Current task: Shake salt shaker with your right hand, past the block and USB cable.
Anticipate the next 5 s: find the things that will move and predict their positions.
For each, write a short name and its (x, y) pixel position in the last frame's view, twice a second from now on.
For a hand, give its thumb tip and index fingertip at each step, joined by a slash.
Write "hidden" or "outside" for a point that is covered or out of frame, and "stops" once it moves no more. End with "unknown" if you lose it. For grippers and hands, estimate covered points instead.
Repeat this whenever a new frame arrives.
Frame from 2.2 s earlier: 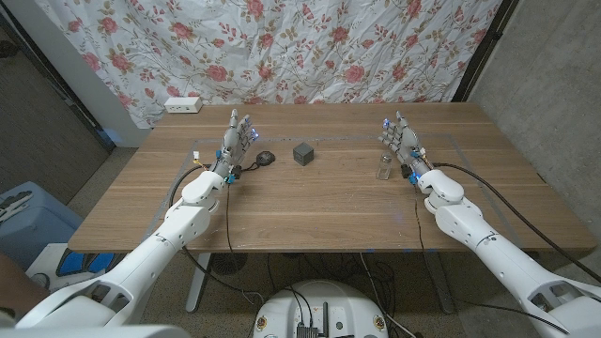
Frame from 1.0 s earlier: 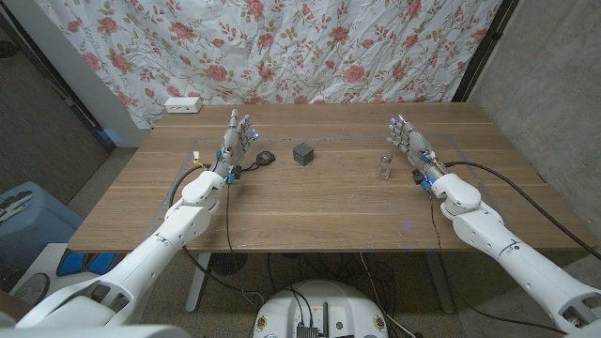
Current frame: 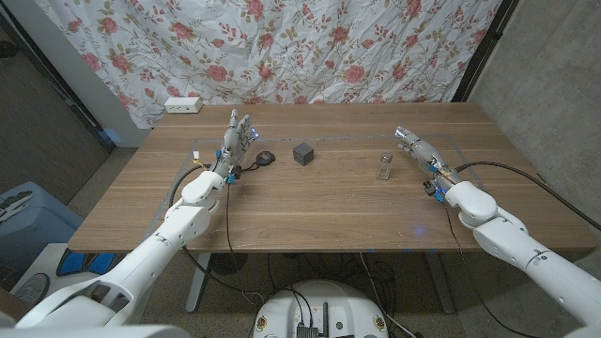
right robot hand: (399, 146)/(396, 131) (393, 140)/(397, 131) (387, 148)/(393, 135) (382, 156)/(389, 139) (378, 162)/(386, 143) (376, 167)/(382, 146) (376, 173)/(378, 150) (377, 172)/(378, 153) (377, 171)/(378, 155) stops

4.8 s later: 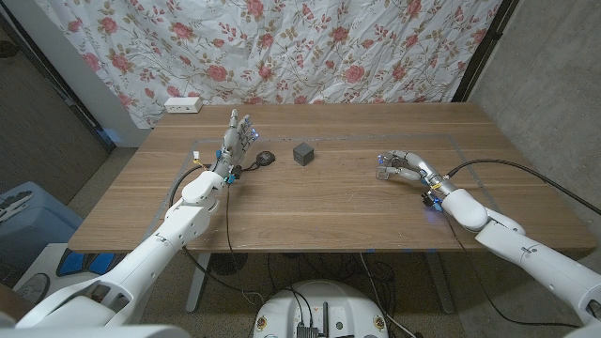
glass salt shaker: (384, 166) (384, 166) (384, 166) (384, 166) (384, 165) (384, 163) (385, 157) (386, 149) (385, 142) (383, 136) (381, 133)
right robot hand: (378, 169)/(379, 159) (379, 170)/(381, 160) (380, 171)/(381, 161) (381, 171)/(381, 162) (381, 170)/(381, 162) (382, 167)/(382, 159) (382, 162)/(382, 153) (382, 155)/(382, 145) (380, 147)/(381, 138) (379, 143)/(380, 132) (378, 138)/(380, 126)

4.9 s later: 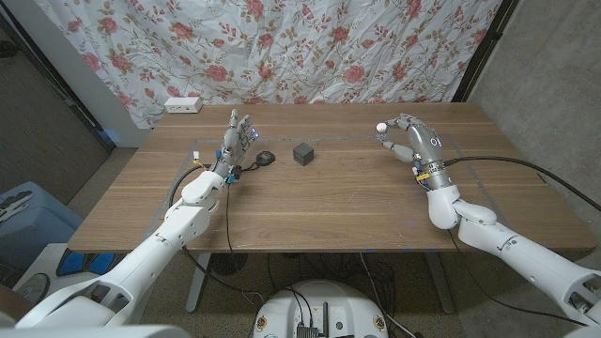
glass salt shaker: (381, 133) (379, 131) (376, 130) (374, 130) (373, 130) (374, 130) (374, 128) (376, 122) (381, 114) (380, 117) (377, 127)
right robot hand: (378, 139)/(380, 127) (377, 136)/(379, 125) (374, 134)/(376, 124) (372, 133)/(373, 123) (372, 133)/(372, 124) (373, 133)/(371, 124) (375, 130)/(370, 123) (377, 125)/(373, 118) (381, 117)/(377, 109) (380, 119)/(376, 112) (377, 129)/(373, 122)

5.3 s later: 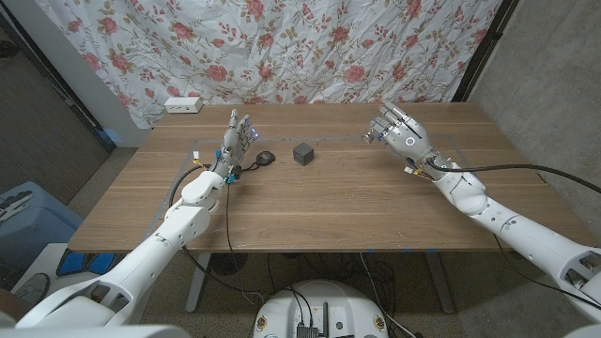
glass salt shaker: (375, 132) (368, 144) (366, 148) (369, 140) (374, 126) (379, 115) (380, 113) (377, 119) (372, 130) (367, 142) (362, 151)
right robot hand: (376, 135)/(371, 128) (369, 147)/(364, 140) (367, 151)/(362, 143) (370, 142)/(365, 135) (375, 129)/(370, 121) (380, 117)/(375, 110) (381, 116)/(376, 109) (378, 121)/(374, 114) (373, 133)/(368, 125) (368, 145)/(363, 137) (364, 154)/(359, 146)

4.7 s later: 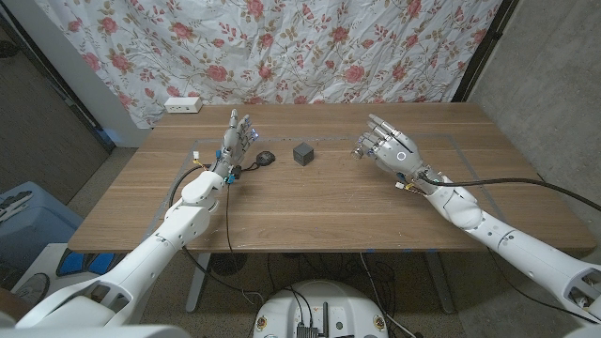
glass salt shaker: (365, 146) (361, 154) (362, 139) (363, 123) (363, 109) (363, 100) (362, 100) (361, 102) (362, 103) (362, 105) (362, 111)
right robot hand: (366, 149)/(362, 142) (362, 157)/(357, 149) (363, 141)/(358, 134) (364, 126)/(359, 119) (364, 113)/(361, 103) (362, 105)/(362, 93) (360, 105)/(362, 92) (360, 110)/(362, 95) (360, 111)/(363, 96) (360, 113)/(363, 99) (360, 117)/(363, 105)

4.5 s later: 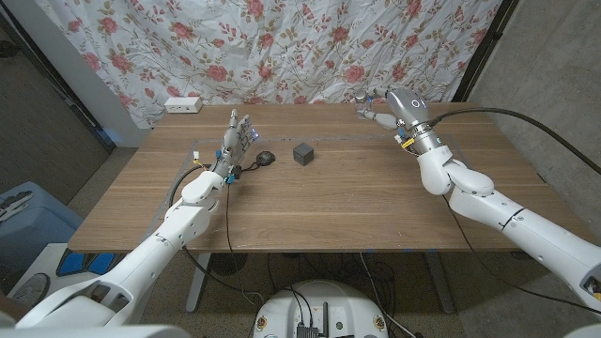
glass salt shaker: (362, 105) (362, 111) (362, 116) (362, 122) (360, 129) (357, 137) (354, 145) (351, 153) (348, 159) (345, 163) (343, 166)
right robot hand: (360, 113)/(363, 99) (360, 117)/(363, 105) (360, 122)/(363, 112) (360, 128)/(362, 119) (359, 136)/(361, 126) (356, 144)/(358, 134) (353, 151)/(355, 143) (350, 159)/(352, 150) (347, 165)/(349, 155) (344, 169)/(346, 160) (342, 173)/(344, 164)

